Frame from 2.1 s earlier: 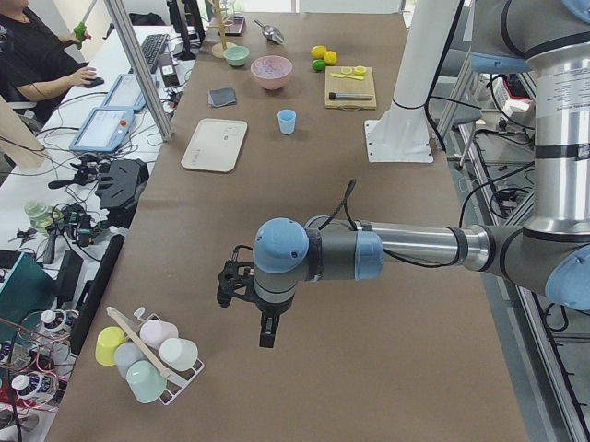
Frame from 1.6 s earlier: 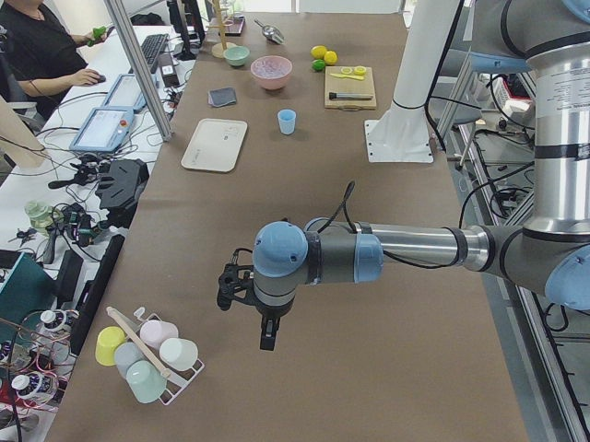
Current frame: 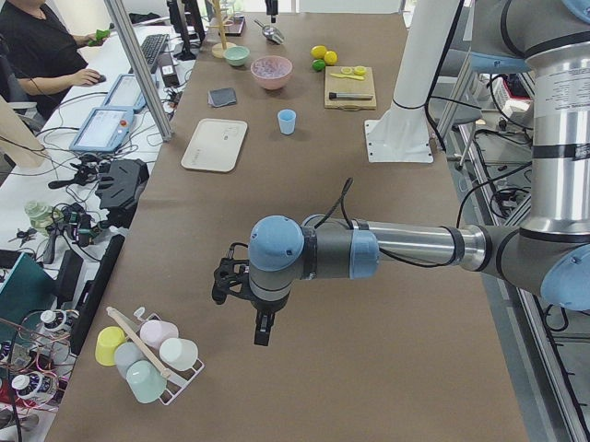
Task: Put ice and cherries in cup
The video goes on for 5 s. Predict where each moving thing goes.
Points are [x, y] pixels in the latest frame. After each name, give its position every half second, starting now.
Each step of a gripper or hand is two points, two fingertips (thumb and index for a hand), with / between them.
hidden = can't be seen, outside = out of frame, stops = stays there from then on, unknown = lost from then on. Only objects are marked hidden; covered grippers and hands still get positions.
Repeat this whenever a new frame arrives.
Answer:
green-handled grabber tool: [109, 32] [112, 30] [112, 29] [112, 29] [112, 29] [106, 24] [96, 17] [91, 13] hidden hidden hidden
hand on the left: [93, 73]/[101, 75] [105, 40]/[113, 42] [134, 37]/[143, 39] [152, 39]/[161, 41] [152, 39]/[161, 41] [132, 34]/[140, 36] [104, 28]/[112, 31] [93, 25]/[99, 28] [101, 25]/[107, 28] [109, 26]/[115, 29] [111, 26]/[117, 29]
robot's right gripper: [273, 23]/[269, 16] [273, 49]/[269, 41] [275, 63]/[271, 54] [269, 70]/[265, 60] [265, 73]/[262, 64] [265, 75]/[263, 66] [267, 76]/[265, 68] [268, 77]/[266, 70] [269, 78]/[267, 72] [268, 77]/[267, 74] [267, 68]/[266, 66]

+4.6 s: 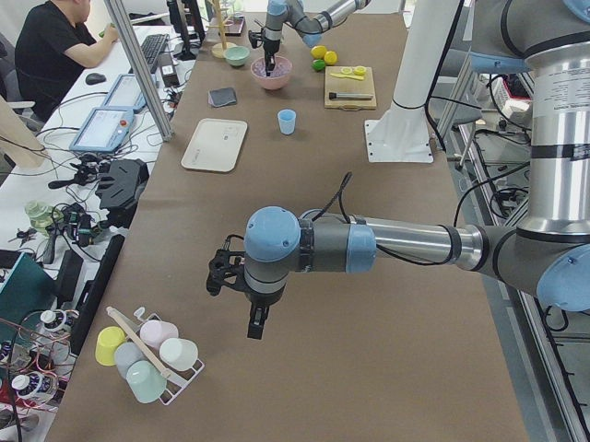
clear ice cube: [269, 74] [270, 74] [270, 74] [275, 88] [278, 99] hidden hidden hidden hidden hidden hidden
robot's right gripper: [267, 76]/[266, 73] [267, 68]/[266, 65] [270, 79]/[270, 77] [279, 98]/[279, 95] [284, 103]/[284, 100] [286, 98]/[286, 88] [279, 83]/[278, 71] [276, 71]/[273, 59] [277, 72]/[273, 60] [276, 77]/[274, 67] [279, 82]/[278, 73]

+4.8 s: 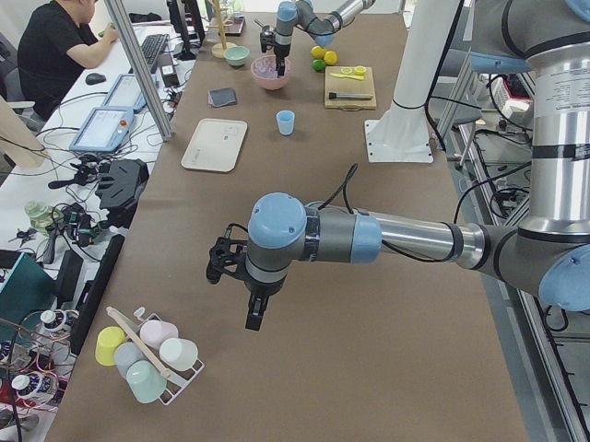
clear ice cube: hidden hidden hidden [280, 75] [281, 84] [283, 92] hidden hidden hidden hidden hidden
robot's right gripper: [279, 81]/[277, 72] [279, 82]/[278, 76] [280, 81]/[279, 77] [277, 75]/[276, 71] [275, 76]/[275, 72] [280, 98]/[281, 94] [284, 105]/[284, 101] [284, 105]/[286, 97] [282, 94]/[283, 81] [276, 76]/[275, 65] [271, 71]/[269, 59]

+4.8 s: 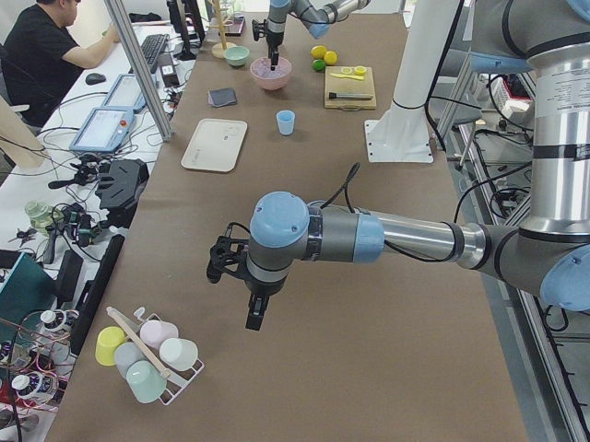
clear ice cube: hidden hidden hidden hidden hidden [262, 71] [263, 63] [273, 72] [285, 95] hidden hidden
robot's right gripper: [272, 71]/[270, 59] [270, 72]/[267, 61] [265, 74]/[263, 63] [263, 74]/[261, 65] [263, 74]/[261, 66] [262, 73]/[262, 69] [263, 63]/[262, 61] [275, 78]/[275, 75] [290, 102]/[290, 99] stops

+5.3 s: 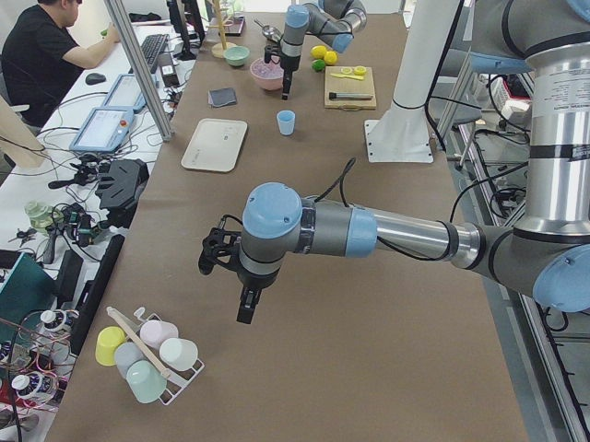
robot's left gripper: [244, 315]/[255, 278] [232, 293]/[246, 260] [224, 252]/[235, 224] [241, 212]/[248, 190] [253, 211]/[261, 192] [269, 229]/[276, 209] [271, 232]/[278, 213] [274, 227]/[278, 217] [275, 228]/[279, 217] [276, 231]/[280, 220] [277, 230]/[280, 223]
robot's right gripper: [283, 99]/[284, 89] [265, 56]/[264, 47] [269, 15]/[267, 8] outside outside stops

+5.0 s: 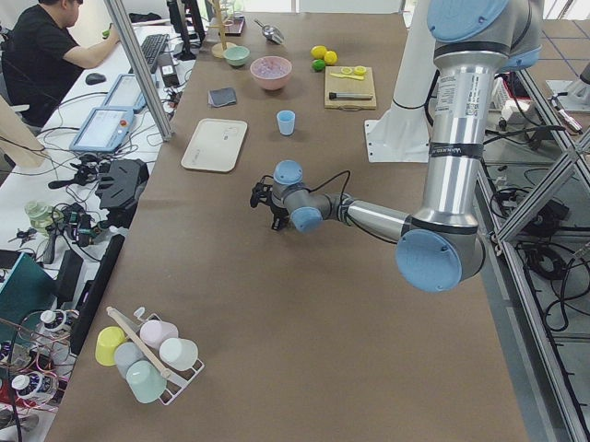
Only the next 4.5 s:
dark red cherries: [282, 224] [281, 222] [275, 192] [270, 145] [275, 111] [285, 105] [285, 110] [286, 115] [286, 118] hidden
robot's left gripper: [277, 230]/[280, 222] [277, 229]/[279, 223] [274, 204]/[275, 199] [262, 144]/[263, 140] [273, 113]/[273, 109] [284, 108]/[283, 104] [287, 106]/[286, 102] [287, 106]/[286, 99] [288, 108]/[286, 93] [272, 133]/[273, 116]

